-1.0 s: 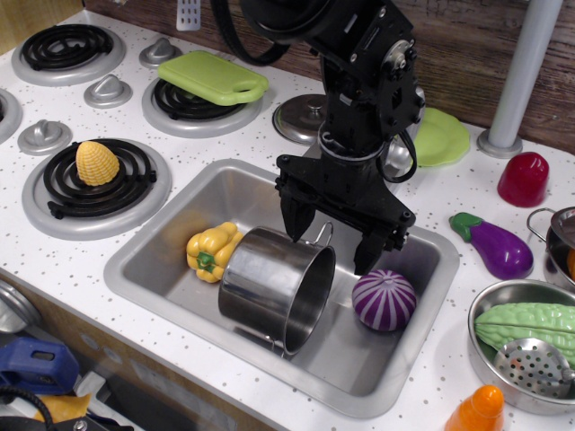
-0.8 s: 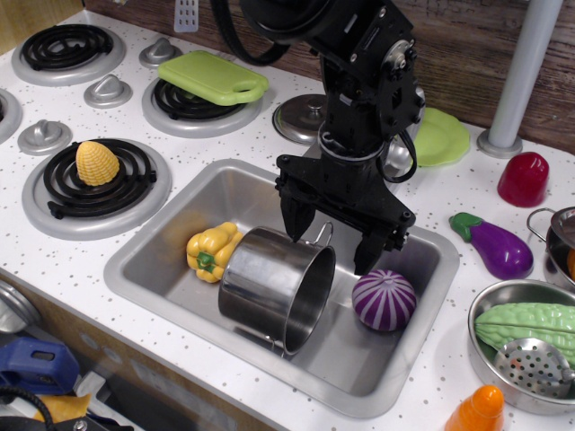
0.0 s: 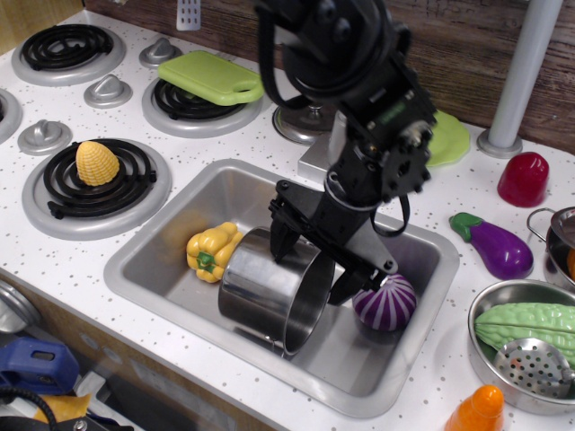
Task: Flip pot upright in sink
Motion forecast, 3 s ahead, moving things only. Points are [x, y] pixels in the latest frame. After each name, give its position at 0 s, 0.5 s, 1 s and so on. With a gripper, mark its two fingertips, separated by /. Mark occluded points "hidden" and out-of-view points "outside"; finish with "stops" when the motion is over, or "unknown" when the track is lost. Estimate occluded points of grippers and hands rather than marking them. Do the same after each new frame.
steel pot: [277, 289] [277, 289] [272, 288] [259, 275] [260, 273] [285, 287] [300, 295]
black gripper: [277, 260]/[332, 304] [269, 253]/[316, 300] [255, 239]/[295, 289] [239, 234]/[262, 258] [236, 231]/[255, 249] [257, 245]/[269, 257] [269, 253]/[278, 261]

